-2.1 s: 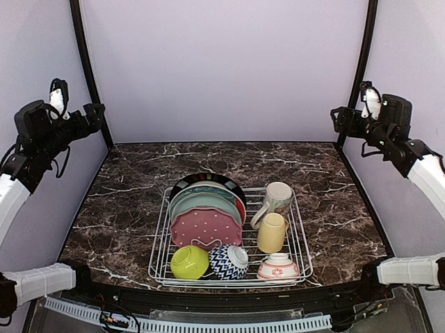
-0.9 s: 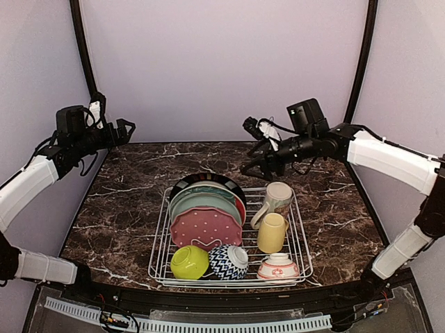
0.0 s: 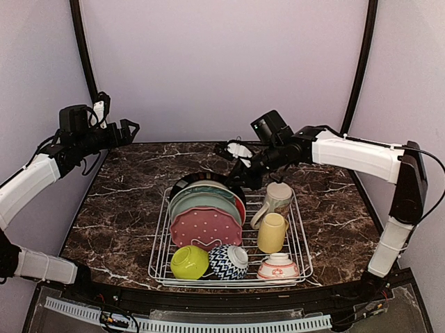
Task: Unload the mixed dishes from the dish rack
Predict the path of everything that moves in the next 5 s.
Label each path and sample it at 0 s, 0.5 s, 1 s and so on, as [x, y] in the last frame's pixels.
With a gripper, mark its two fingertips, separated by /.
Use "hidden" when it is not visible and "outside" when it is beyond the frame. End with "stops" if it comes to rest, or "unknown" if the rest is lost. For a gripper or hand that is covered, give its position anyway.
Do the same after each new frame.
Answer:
cream plate with dark striped rim: [207, 204] [207, 203] [207, 203] [212, 188] [217, 171] [219, 153] [249, 121] [279, 123] [297, 143] [308, 160] [307, 164]
robot's left gripper: [117, 131]/[139, 127] [118, 131]/[139, 127] [112, 124]/[134, 120] [110, 129]/[133, 126] [111, 129]/[133, 126] [111, 129]/[134, 126] [111, 129]/[134, 126] [112, 129]/[134, 126] [114, 130]/[136, 127] [117, 132]/[138, 129] [118, 133]/[139, 129]
robot's right gripper: [226, 185]/[227, 183] [222, 187]/[223, 185] [222, 186]/[223, 184] [226, 172]/[226, 171] [232, 156]/[233, 155] [238, 134]/[239, 134] [268, 107]/[268, 107] [317, 120]/[318, 121] [331, 142]/[331, 142] [327, 166]/[327, 166] [323, 168]/[324, 169]

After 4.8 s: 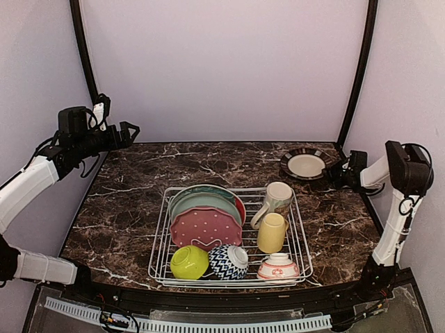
red and teal plate: [207, 212] [207, 212] [207, 212] [207, 212] [207, 212] [207, 212] [207, 212] [207, 212] [207, 211] [213, 207] [219, 181]
robot's right gripper: [324, 170]/[324, 170] [321, 162]/[326, 174] [331, 155]/[343, 168] [251, 155]/[260, 143] [225, 193]/[226, 181] [225, 200]/[226, 192] [225, 190]/[227, 183] [222, 195]/[223, 190] [220, 194]/[220, 193] [223, 192]/[224, 191] [236, 168]/[236, 166]

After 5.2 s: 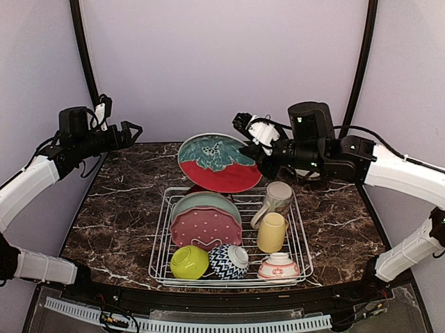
red and teal plate: [220, 162] [242, 136] [297, 124] [327, 142] [321, 149] [314, 160] [306, 155] [305, 160] stops
robot's left gripper: [122, 134]/[142, 130] [122, 135]/[142, 130] [118, 138]/[140, 135] [118, 125]/[140, 121] [122, 133]/[143, 128] stops
robot's right gripper: [241, 149]/[242, 148] [262, 122]/[264, 121] [324, 126]/[324, 126] [343, 150]/[343, 151] [337, 157]/[338, 158] [329, 166]/[329, 167] [321, 156]/[323, 161] [316, 162]/[324, 173] [317, 156]/[333, 167] [257, 166]/[268, 152] [229, 204]/[234, 190]

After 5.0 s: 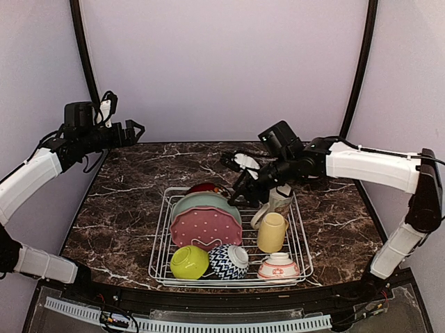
pale green flower plate: [206, 219] [206, 219] [207, 218] [212, 215] [238, 175] [264, 132] [296, 134] [310, 155] [309, 157] stops
robot's right gripper: [229, 204]/[234, 190] [220, 210]/[222, 202] [218, 205]/[219, 203] [223, 201]/[224, 199] [237, 168]/[238, 166] [280, 122]/[281, 122] [323, 129]/[324, 130] [330, 161]/[330, 162] [325, 160]/[326, 161] [323, 159]/[324, 162] [319, 155]/[327, 163]

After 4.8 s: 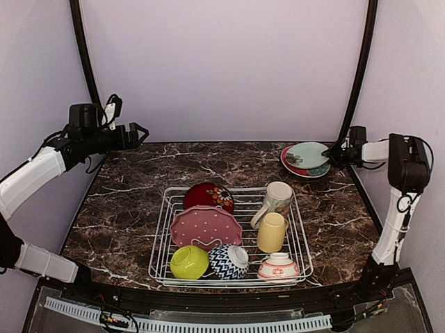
pink polka dot plate: [206, 230] [206, 230] [206, 230] [206, 230] [206, 230] [206, 230] [206, 230] [209, 229] [212, 217] [219, 173] [260, 120]
robot's right gripper: [322, 153]/[325, 158] [320, 158]/[333, 168] [313, 149]/[335, 154] [253, 174]/[267, 157] [220, 219]/[225, 194] [217, 226]/[219, 213] [217, 222]/[218, 216] [217, 222]/[218, 216] [223, 212]/[224, 206] [230, 163]/[233, 156] [283, 112]/[287, 112]

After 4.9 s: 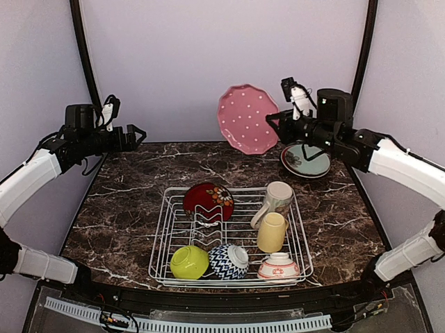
pink polka dot plate: [248, 119] [313, 121] [315, 145] [312, 151] [309, 152] [307, 152] [309, 156] [310, 158] [310, 158] [310, 158] hidden
robot's right gripper: [267, 117]/[272, 116] [326, 128]/[327, 132] [327, 153]/[328, 157] [324, 155]/[325, 158] [320, 156]/[322, 160] [320, 155]/[322, 158] [319, 155]/[326, 164] [322, 151]/[334, 163] [289, 149]/[306, 151] [226, 180]/[242, 163] [215, 203]/[229, 183]

